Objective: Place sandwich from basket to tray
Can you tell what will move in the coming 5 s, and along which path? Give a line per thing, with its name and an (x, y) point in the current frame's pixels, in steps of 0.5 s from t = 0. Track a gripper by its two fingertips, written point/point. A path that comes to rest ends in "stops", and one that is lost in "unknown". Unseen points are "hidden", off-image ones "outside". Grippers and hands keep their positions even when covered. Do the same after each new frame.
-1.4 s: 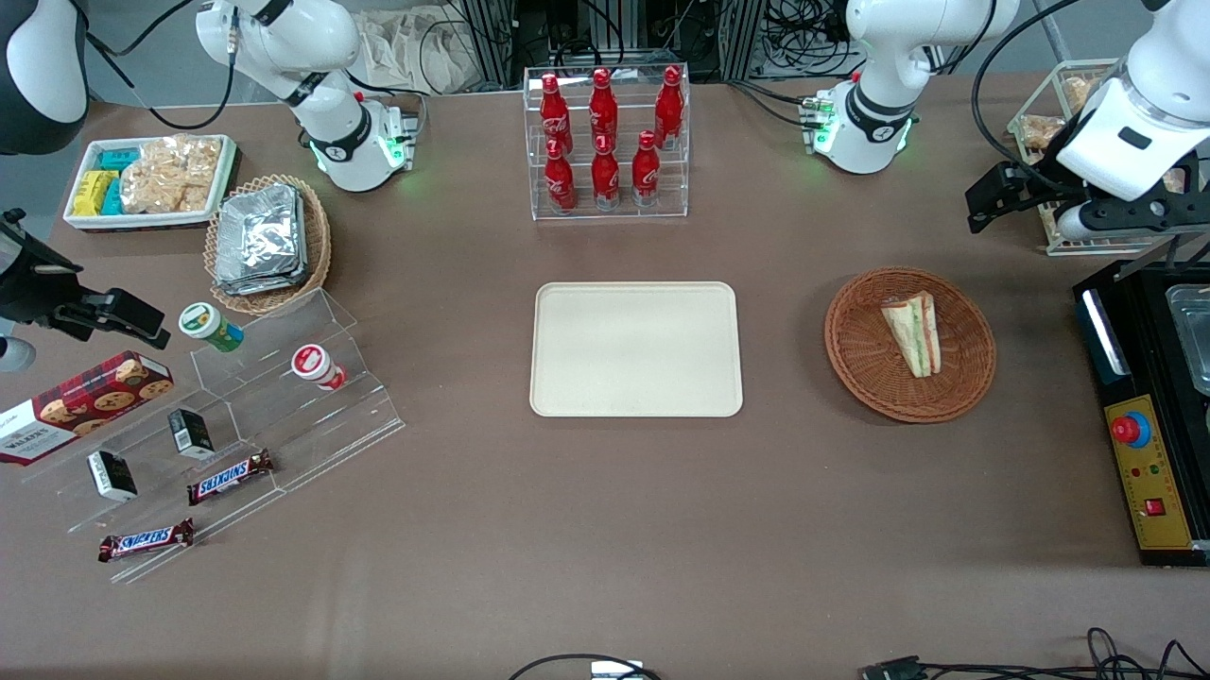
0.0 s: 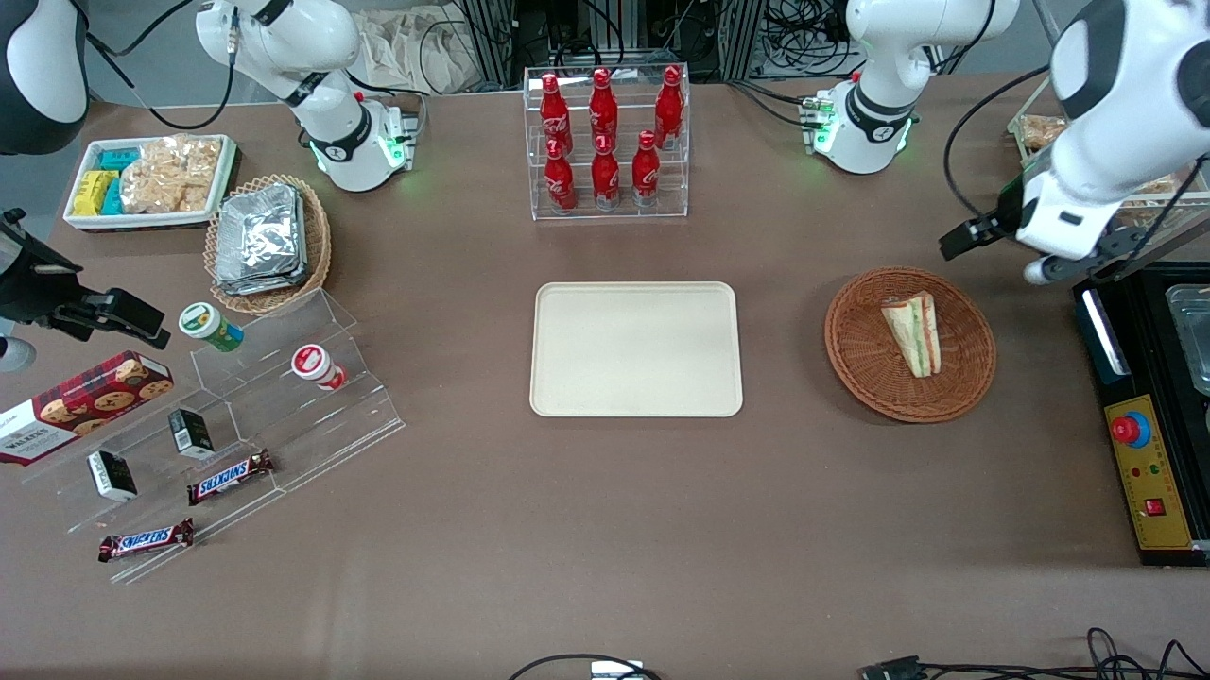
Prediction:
wrapped triangular sandwich: (913, 332) (913, 332) (913, 332) (914, 332) (935, 322) (988, 286) (983, 258) (865, 281) (788, 316) (716, 350) (707, 352)
gripper: (947, 254)/(1003, 231) (908, 299)/(956, 279) (892, 321)/(939, 305) (902, 322)/(931, 311) (919, 314)/(934, 308) (1003, 259)/(1016, 257) (996, 226)/(1011, 225) (812, 238)/(826, 237) (728, 283)/(740, 282) (712, 325)/(722, 324) (698, 338)/(707, 337)

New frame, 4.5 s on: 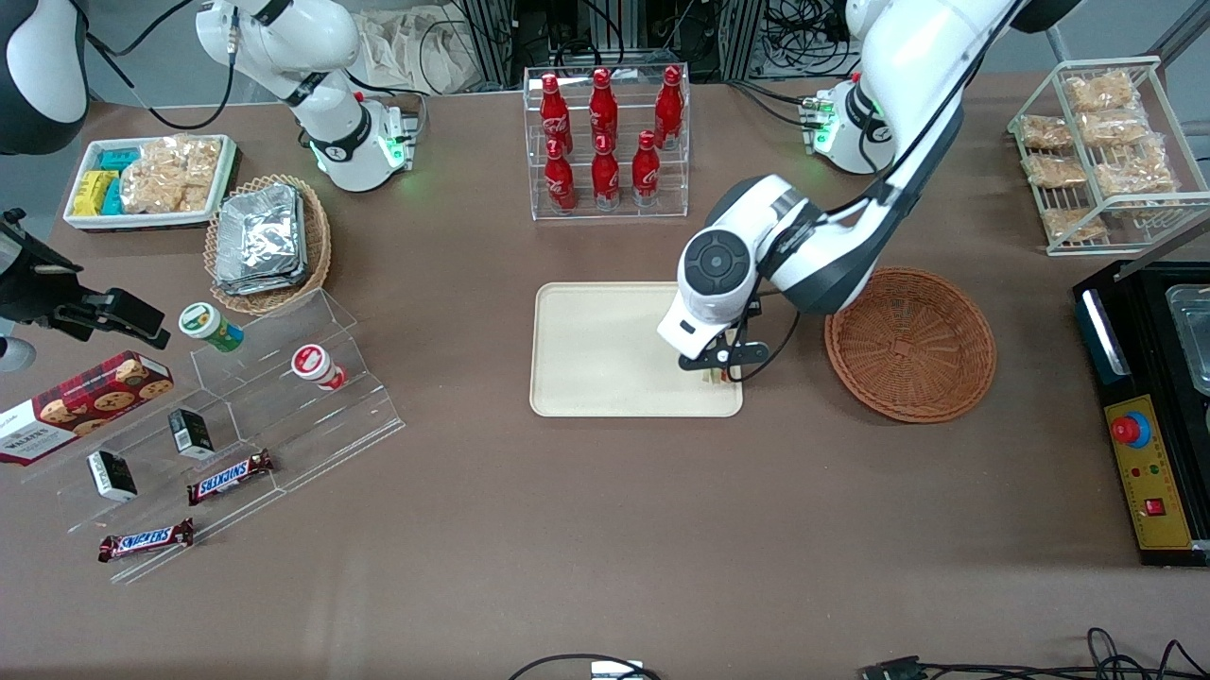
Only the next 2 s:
gripper: (712, 323)/(722, 322) (698, 338)/(707, 337) (688, 340)/(716, 336) (680, 343)/(730, 334) (747, 305)/(811, 293)

